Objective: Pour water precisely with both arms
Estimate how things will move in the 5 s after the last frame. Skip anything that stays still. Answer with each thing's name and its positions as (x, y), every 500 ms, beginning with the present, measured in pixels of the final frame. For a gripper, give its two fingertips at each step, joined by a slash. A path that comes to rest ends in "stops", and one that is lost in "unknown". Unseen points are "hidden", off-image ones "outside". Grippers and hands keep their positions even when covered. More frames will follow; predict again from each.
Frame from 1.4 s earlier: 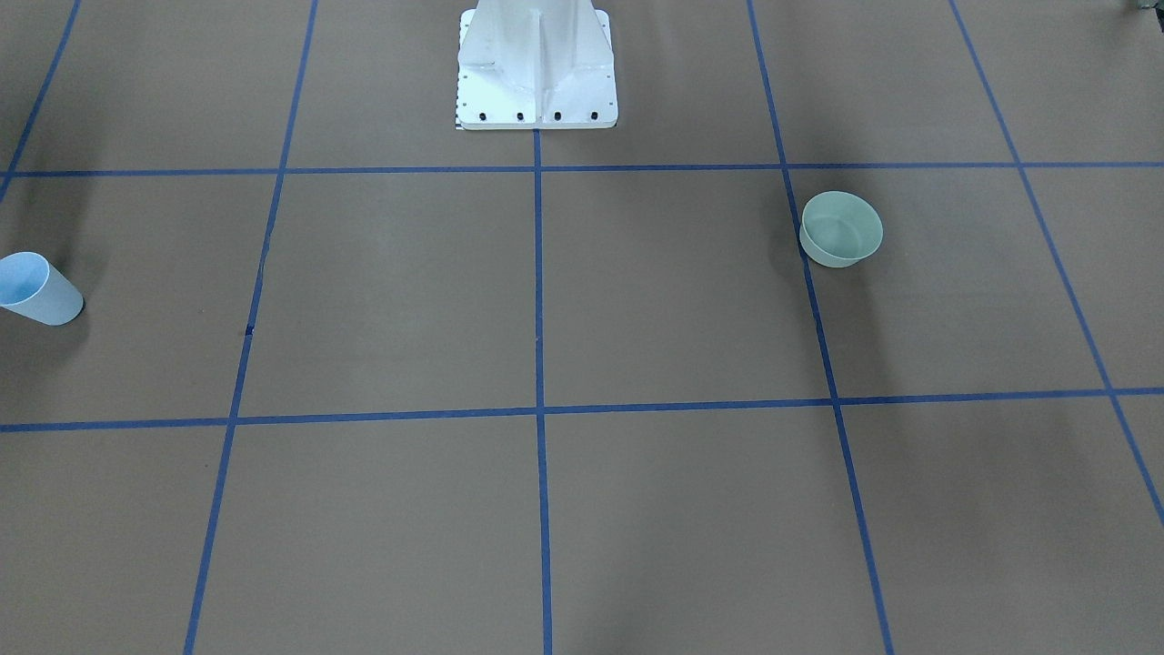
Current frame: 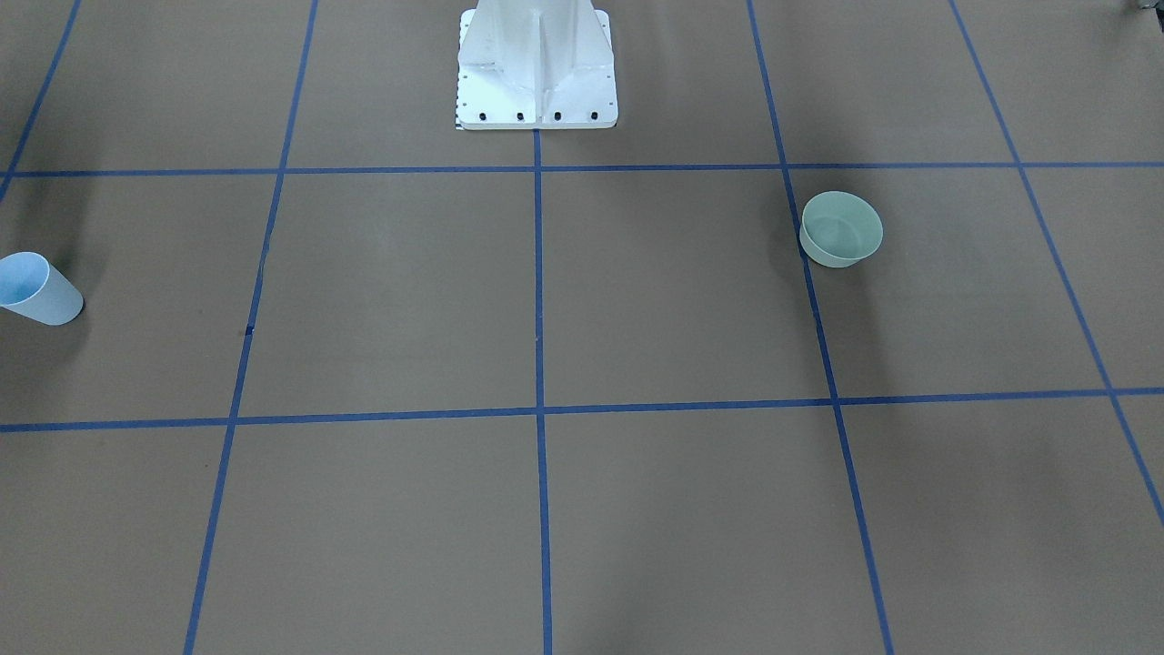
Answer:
pale green bowl: (840, 229) (840, 229) (840, 229) (840, 229) (840, 229) (840, 229) (834, 226) (823, 219) (804, 216) (695, 255) (586, 294)
robot's left gripper: outside outside outside/(1155, 268) (1105, 294)/(1042, 269) (1008, 251)/(950, 234) (938, 242)/(881, 232) (909, 239)/(858, 230) (875, 236)/(863, 234) (845, 222)/(844, 222) (741, 254)/(740, 254) (629, 302)/(628, 302)

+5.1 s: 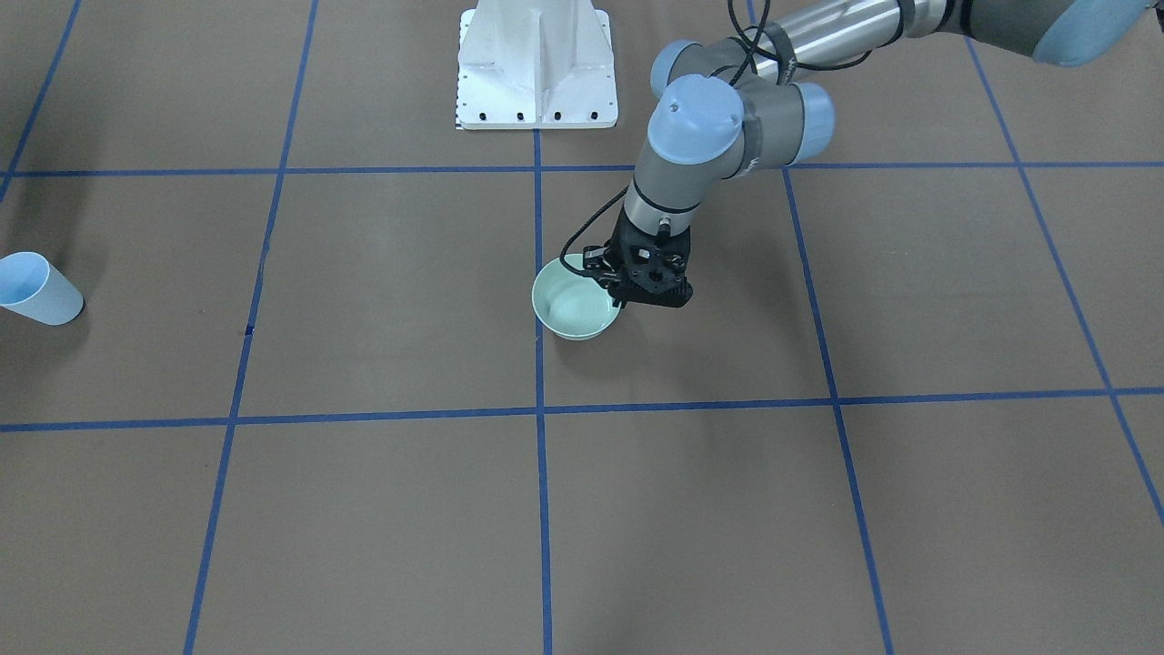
pale green bowl: (575, 298) (564, 298) (554, 297) (544, 297) stops
robot's left gripper: (621, 304)/(620, 304) (586, 302)/(584, 302) (596, 299)/(565, 294) (699, 269)/(631, 255) (930, 275)/(853, 253) outside/(1092, 249) outside outside outside outside outside
robot's right gripper: outside outside outside outside outside outside (26, 237)/outside (60, 252)/(3, 234) (82, 262)/(30, 237) (87, 281)/(39, 254) (71, 300)/(24, 271)

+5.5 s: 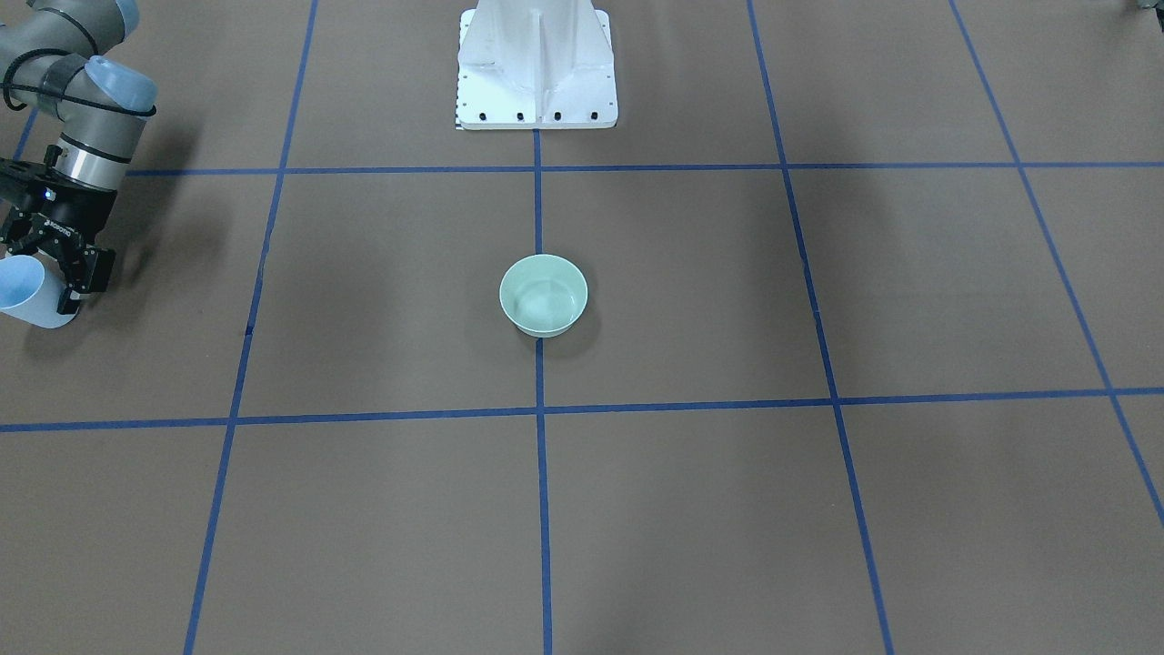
light blue cup: (31, 291) (23, 293) (17, 295) (29, 302) (135, 291) (242, 280) (348, 269) (396, 266) (443, 263) (491, 260) (494, 246)
robot's right gripper: (72, 314)/(25, 284) (57, 320)/(20, 297) (42, 325)/(6, 302) (65, 329)/(20, 315) (152, 312)/(96, 317) (285, 299)/(234, 320) (386, 272)/(347, 305) (447, 279)/(410, 311) (492, 275)/(456, 305) (502, 258)/(465, 285) (503, 237)/(466, 262)

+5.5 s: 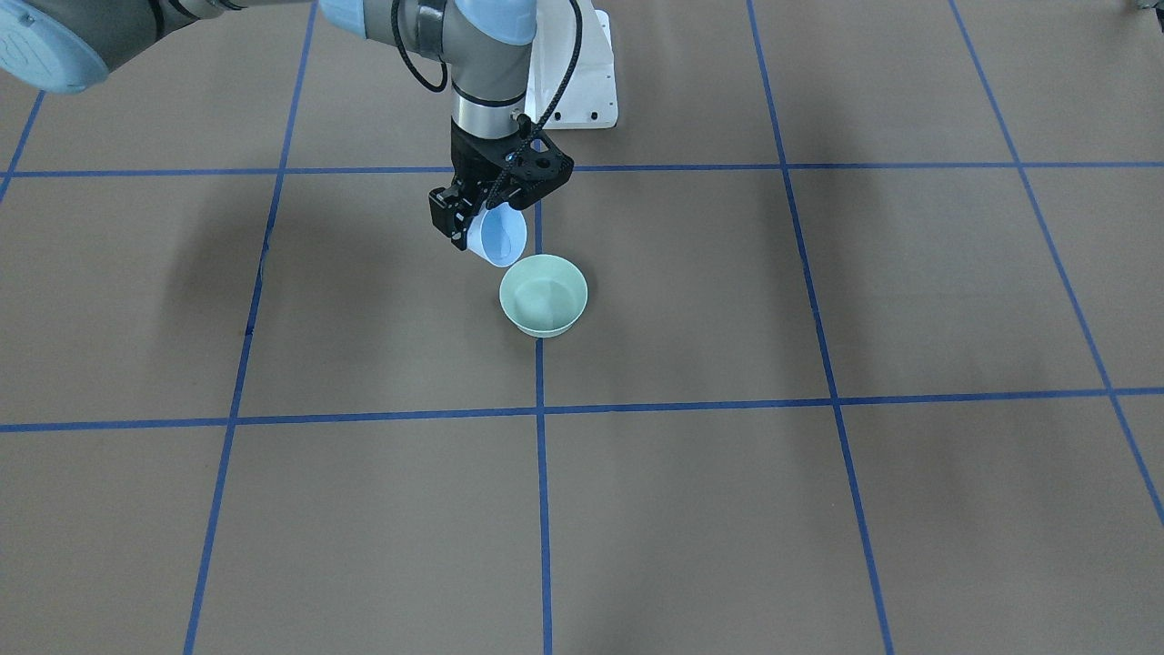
light blue cup: (497, 233) (508, 238) (508, 230) (506, 220) (521, 217) (526, 214) (531, 210) (529, 207) (496, 202) (442, 207) (365, 224)
robot's right gripper: (498, 225)/(462, 248) (507, 230)/(473, 252) (502, 214)/(469, 234) (507, 212)/(474, 230) (521, 209)/(490, 227) (521, 208)/(490, 225) (522, 207)/(491, 225) (534, 196)/(497, 213) (512, 193)/(466, 208) (469, 209)/(414, 222) (409, 238)/(349, 249)

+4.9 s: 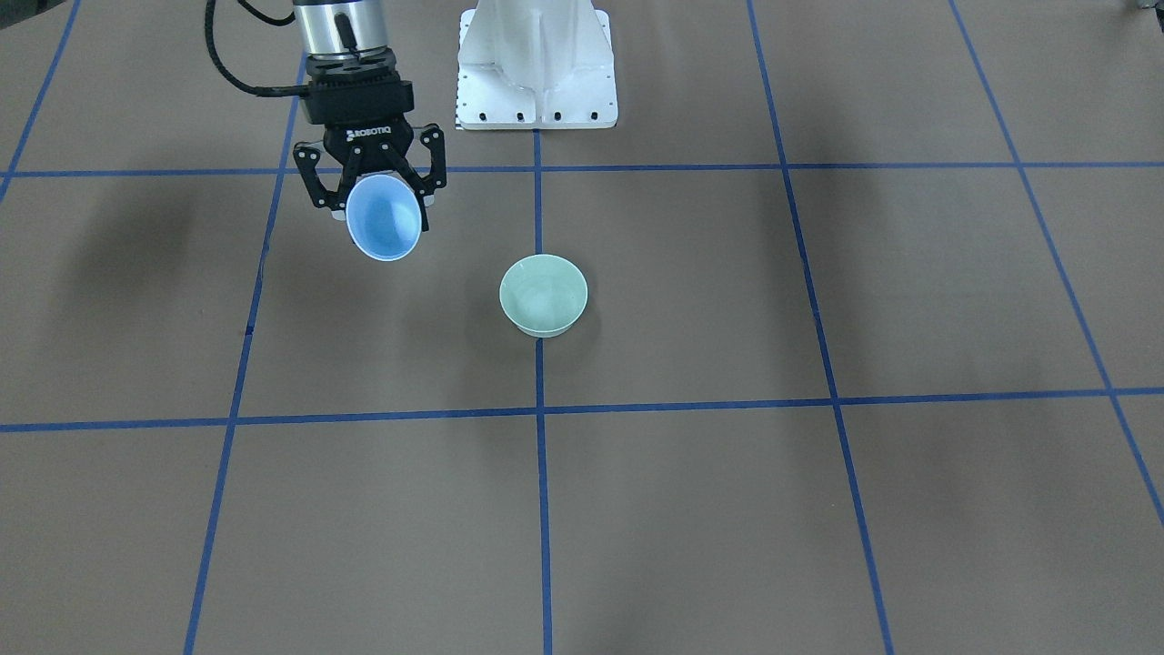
light blue cup: (384, 217) (270, 259) (205, 287) (166, 306) (127, 326) (130, 332) stops
robot's left gripper: outside outside outside outside outside outside outside outside outside outside/(1141, 254) (1065, 301)/(991, 280)
robot's right gripper: (422, 232)/(363, 243) (318, 269)/(260, 280) (238, 317)/(184, 327) (184, 339)/(130, 349) (172, 340)/(116, 353) (164, 337)/(89, 353) (126, 345)/(47, 362) (50, 365)/outside outside outside outside

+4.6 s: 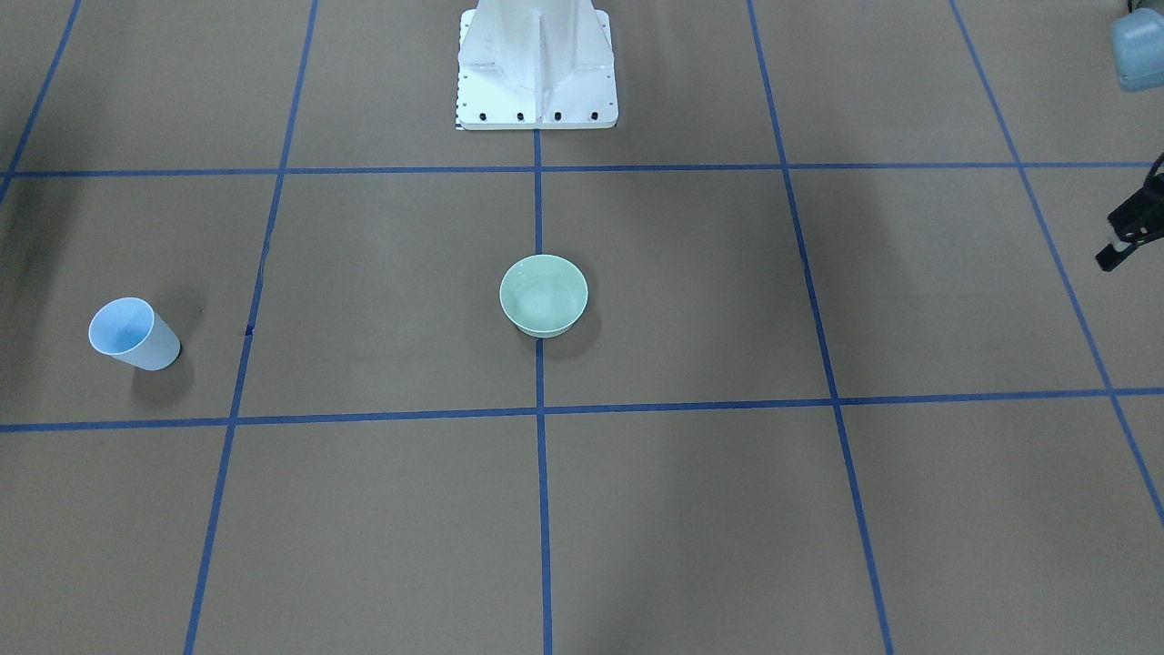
pale green bowl: (544, 297) (544, 297) (544, 297) (544, 297) (544, 297) (545, 296) (555, 288) (565, 280) (626, 278) (771, 287) (882, 293)
robot's left gripper: outside/(1105, 266) (1017, 304)/(945, 282) (832, 309)/(765, 297) (702, 312)/(638, 310) (637, 304)/(575, 307) (614, 295)/(568, 297) (585, 293)/(584, 293) (582, 281)/(581, 281) (662, 284)/(661, 284) (820, 298)/(818, 298) (936, 305)/(934, 305)

